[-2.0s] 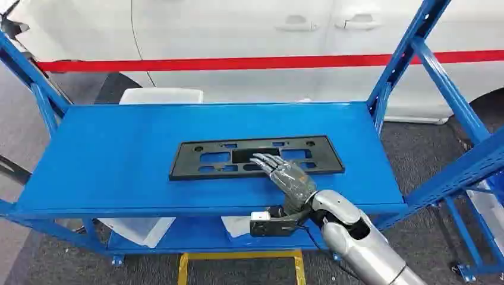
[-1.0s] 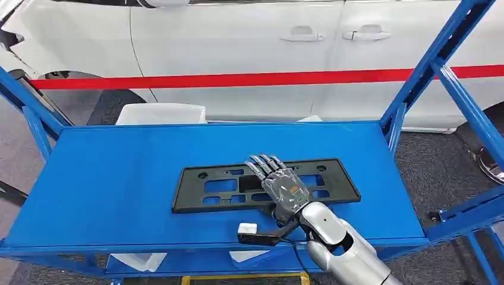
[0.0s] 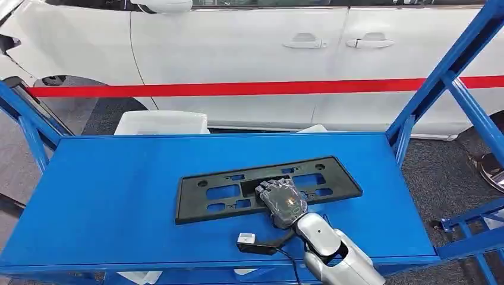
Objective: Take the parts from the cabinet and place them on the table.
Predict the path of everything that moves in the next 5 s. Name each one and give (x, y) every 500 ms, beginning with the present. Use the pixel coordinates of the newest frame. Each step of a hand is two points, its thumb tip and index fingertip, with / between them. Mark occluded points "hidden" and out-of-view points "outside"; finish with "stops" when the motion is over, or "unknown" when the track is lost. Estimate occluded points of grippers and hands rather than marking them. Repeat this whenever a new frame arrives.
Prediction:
black license plate holder: (266, 190) (266, 182) (262, 171) (258, 160) (252, 159) (245, 163) (220, 163) (182, 158) (207, 145) (254, 138) (267, 132)
right robot hand: (265, 205)/(256, 189) (272, 200)/(261, 181) (280, 193)/(267, 171) (288, 186)/(274, 160) (294, 184)/(279, 156) (298, 186)/(285, 157) (286, 183)/(272, 151) (263, 176)/(247, 142) (276, 175)/(263, 141) (314, 176)/(304, 144) (324, 173)/(314, 141)

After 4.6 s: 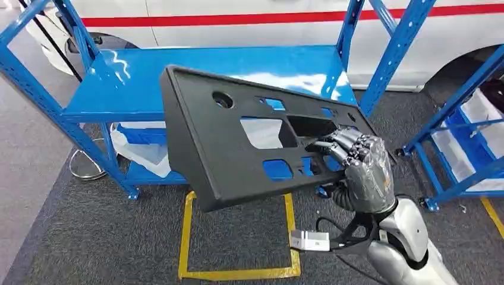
black license plate holder: (264, 137) (267, 131) (271, 126) (270, 119) (272, 116) (270, 122) (269, 124) (271, 123) (274, 123) (271, 129) (277, 125)
right robot hand: (323, 176)/(313, 144) (324, 172)/(314, 140) (326, 168)/(316, 137) (327, 162)/(318, 131) (329, 160)/(321, 127) (328, 161)/(319, 129) (327, 161)/(318, 129) (328, 161)/(317, 129) (328, 162)/(317, 131) (319, 164)/(306, 134) (310, 158)/(296, 130)

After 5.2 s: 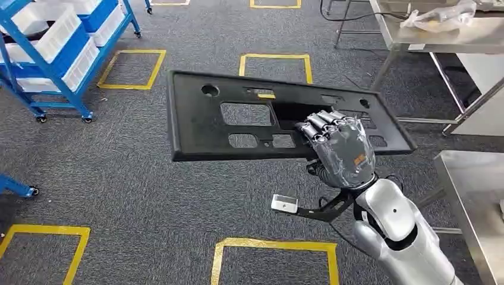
black license plate holder: (285, 118) (299, 113) (308, 116) (317, 119) (337, 127) (365, 140) (359, 134) (372, 137) (396, 150) stops
right robot hand: (311, 154)/(298, 126) (318, 148)/(306, 121) (324, 151)/(313, 124) (329, 154)/(320, 127) (345, 162)/(338, 135) (369, 174)/(365, 147) (360, 164)/(355, 139) (367, 164)/(363, 139) (387, 172)/(383, 148) stops

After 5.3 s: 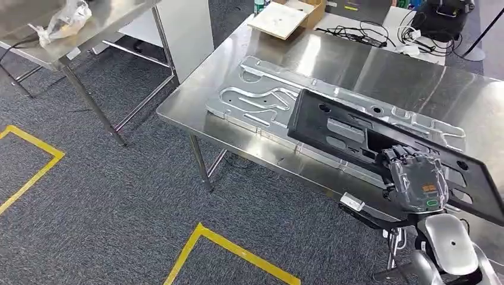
black license plate holder: (396, 155) (393, 153) (384, 161) (376, 168) (378, 180) (378, 179) (378, 175) (364, 158) (364, 139) (359, 118) (354, 98)
right robot hand: (387, 175)/(382, 152) (382, 173)/(377, 150) (371, 179)/(367, 157) (360, 185)/(356, 163) (339, 193)/(344, 147) (318, 208)/(323, 143) (304, 230)/(308, 154) (269, 244)/(268, 163) (254, 245)/(253, 163) (253, 243)/(253, 161) (253, 241)/(254, 161)

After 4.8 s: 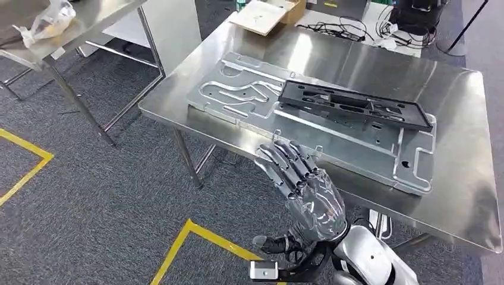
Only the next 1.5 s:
black license plate holder: (354, 106) (353, 88) (351, 70) (350, 60)

